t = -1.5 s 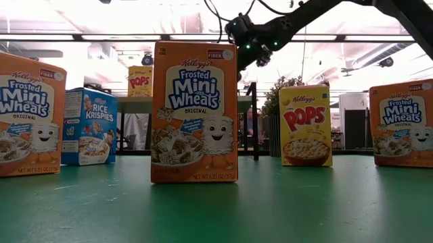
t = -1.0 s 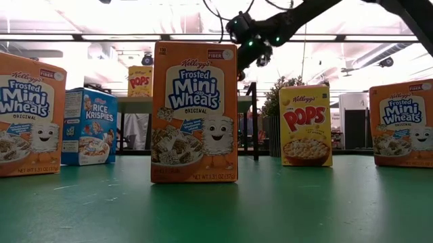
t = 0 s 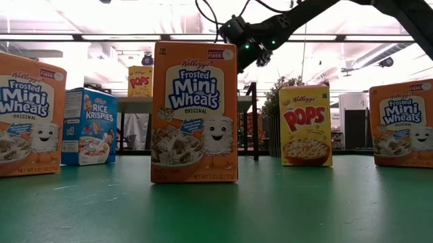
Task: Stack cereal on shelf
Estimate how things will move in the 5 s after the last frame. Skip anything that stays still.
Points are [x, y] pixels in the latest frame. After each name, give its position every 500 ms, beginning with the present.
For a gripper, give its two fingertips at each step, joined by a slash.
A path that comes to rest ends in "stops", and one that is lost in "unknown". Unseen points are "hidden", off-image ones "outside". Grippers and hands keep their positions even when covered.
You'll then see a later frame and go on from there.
orange Frosted Mini Wheats box: [194, 112] [194, 112] [194, 112] [194, 112] [194, 112] [194, 112] [194, 112] [194, 112] [194, 112] [194, 109] [196, 92]
robot's left gripper: outside outside outside outside [162, 2]/outside outside outside outside outside outside outside
robot's right gripper: [197, 92]/[197, 92] [190, 90]/[190, 90] [189, 89]/[189, 89] [204, 62]/[204, 62] [239, 47]/[239, 47] [236, 11]/[236, 11] outside [196, 16]/[197, 37] [217, 61]/[212, 79] [215, 65]/[212, 76] [216, 44]/[214, 57]

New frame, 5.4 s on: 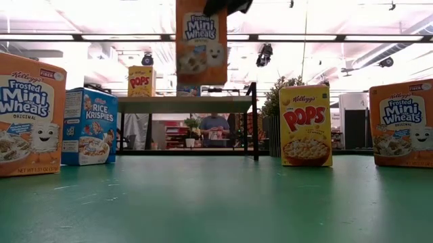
orange Frosted Mini Wheats box: [202, 40] [216, 61] [221, 73] [223, 80] [223, 83] stops
robot's left gripper: outside outside outside outside outside outside outside outside outside [136, 29]/[139, 18] [139, 27]/[141, 18]
robot's right gripper: [210, 15]/[210, 24] [216, 40]/[215, 44] [229, 63]/[230, 65] [224, 67]/[225, 68] [225, 73]/[226, 75] [225, 72]/[225, 75] [224, 71]/[224, 73] [221, 61]/[222, 64] [214, 23]/[214, 32] [214, 24]/[214, 34] [177, 46]/[178, 46]

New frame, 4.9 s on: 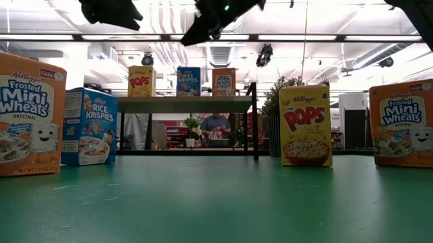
blue Rice Krispies box: [89, 126] [89, 126] [89, 126] [89, 126] [90, 127] [90, 127] [94, 118] [159, 29] [180, 49] [180, 77] [183, 77]
robot's left gripper: [139, 27]/[141, 18] [140, 27]/[141, 18] [109, 56]/[115, 46] [84, 65]/[100, 55] [79, 96]/[96, 90] [86, 103]/[99, 99] [93, 94]/[103, 89] outside [176, 29]/[170, 26] [181, 61]/[177, 59] [183, 64]/[180, 61]
robot's right gripper: [181, 43]/[183, 44] [180, 64]/[180, 64] [178, 59]/[178, 59] [181, 42]/[181, 42] [189, 27]/[189, 27] [189, 28]/[189, 28] [190, 27]/[190, 27] [220, 9]/[220, 9] [237, 18]/[237, 18] [236, 20]/[236, 20] [237, 26]/[237, 26]

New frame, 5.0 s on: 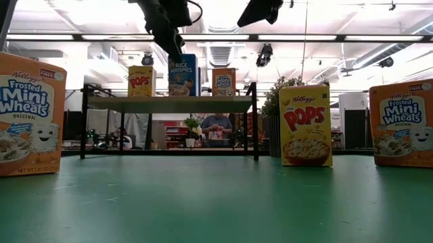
robot's left gripper: [183, 64]/[180, 61] [185, 63]/[181, 60] [178, 49]/[173, 45] [171, 39]/[166, 35] [162, 71]/[162, 70] [166, 85]/[166, 85] [171, 90]/[171, 90] [171, 90]/[171, 90] [167, 94]/[167, 93] stops
robot's right gripper: [237, 25]/[237, 25] [237, 29]/[237, 29] [221, 31]/[221, 31] [217, 43]/[217, 43] [210, 62]/[210, 62] [191, 81]/[191, 81] [193, 85]/[193, 85] [193, 85]/[193, 85] [203, 86]/[203, 86] [201, 81]/[201, 81] [202, 80]/[202, 80]

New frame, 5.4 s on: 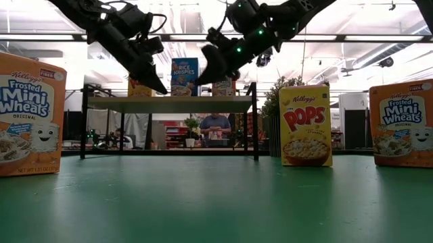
robot's left gripper: [167, 93]/[167, 92] [167, 92]/[167, 92] [168, 91]/[169, 91] [168, 91]/[168, 91] [175, 79]/[175, 79] [179, 88]/[180, 88] [180, 87]/[180, 87] [179, 87]/[180, 87] [176, 71]/[176, 71] [158, 48]/[158, 45] [96, 8]/[97, 3]
robot's right gripper: [196, 83]/[196, 83] [191, 73]/[191, 73] [191, 81]/[191, 81] [191, 81]/[191, 81] [190, 82]/[191, 82] [190, 82]/[190, 82] [192, 83]/[192, 83] [193, 83]/[193, 83] [194, 72]/[194, 72] [200, 56]/[200, 56] [206, 62]/[206, 62]

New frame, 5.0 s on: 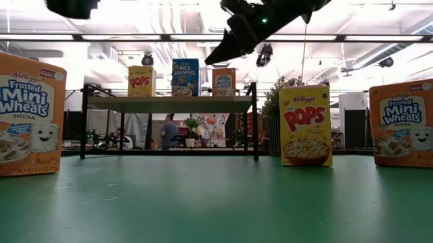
orange Frosted Mini Wheats box: [22, 115] [22, 115] [22, 115] [22, 115] [23, 115] [88, 38] [182, 11] [200, 23] [215, 38] [218, 62] [220, 70]
robot's left gripper: [96, 8]/[97, 3] [37, 42]/[46, 29] [25, 71]/[38, 61] [29, 81]/[37, 75] [31, 79]/[36, 75] [91, 17]/[90, 2] outside [197, 1]/outside [205, 20]/[208, 20] [212, 42]/[214, 43] [213, 49]/[216, 49]
robot's right gripper: [206, 62]/[206, 62] [231, 46]/[231, 46] [236, 36]/[236, 36] [236, 36]/[236, 36] [236, 36]/[236, 36] [244, 45]/[244, 45] [258, 42]/[258, 42] stops

